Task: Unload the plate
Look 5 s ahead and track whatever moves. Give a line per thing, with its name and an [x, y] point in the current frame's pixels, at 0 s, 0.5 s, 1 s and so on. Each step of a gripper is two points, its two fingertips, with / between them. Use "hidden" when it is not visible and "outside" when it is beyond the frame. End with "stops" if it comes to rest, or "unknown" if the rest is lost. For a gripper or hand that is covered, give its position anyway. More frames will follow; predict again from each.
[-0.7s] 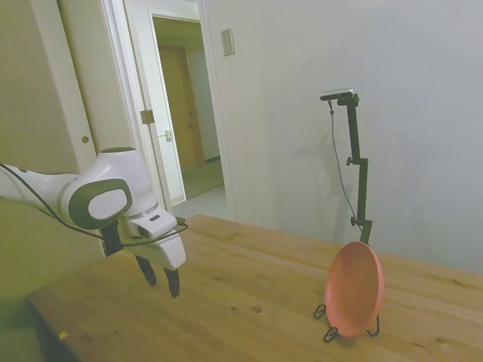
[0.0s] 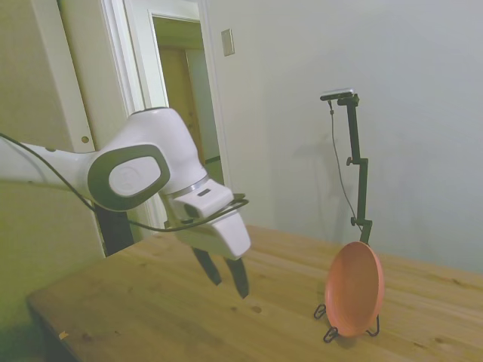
orange plate: [355, 289] [355, 289] [355, 289] [355, 289] [355, 289] [355, 289] [357, 288] [349, 271] [324, 232] [255, 235] [257, 257]
gripper: [237, 296]/[212, 284] [322, 265]/[292, 256] [357, 252]/[320, 254] [399, 261]/[359, 258] [410, 269]/[368, 267] [415, 273]/[374, 270] [397, 275]/[376, 273] [388, 273]/[381, 272] [348, 225]/[348, 225] [278, 243]/[278, 243] [282, 288]/[282, 288]

